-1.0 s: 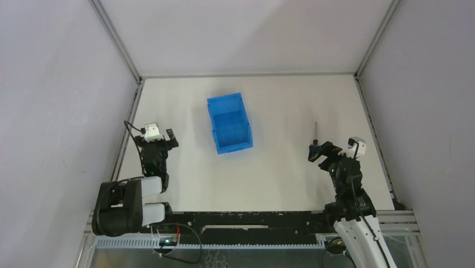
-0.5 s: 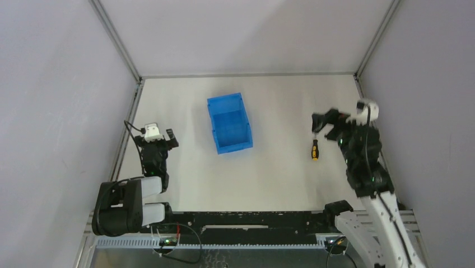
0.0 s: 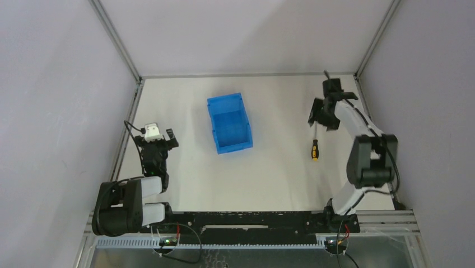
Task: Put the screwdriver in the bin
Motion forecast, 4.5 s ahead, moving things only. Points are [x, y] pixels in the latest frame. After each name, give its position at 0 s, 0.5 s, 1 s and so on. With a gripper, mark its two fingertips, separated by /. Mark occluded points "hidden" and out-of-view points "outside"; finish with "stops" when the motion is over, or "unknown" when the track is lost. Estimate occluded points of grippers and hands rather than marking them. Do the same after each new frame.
black and yellow screwdriver: [315, 142] [315, 141] [326, 117] [293, 103] [233, 115] [230, 128] stops
right gripper: [310, 124]/[327, 130] [313, 143]/[318, 144] [323, 119]/[329, 120] [290, 105]/[295, 106] [231, 116]/[236, 115] [228, 128]/[233, 127] [225, 130]/[237, 126] [232, 118]/[245, 115] [291, 134]/[304, 139] [300, 155]/[312, 160]

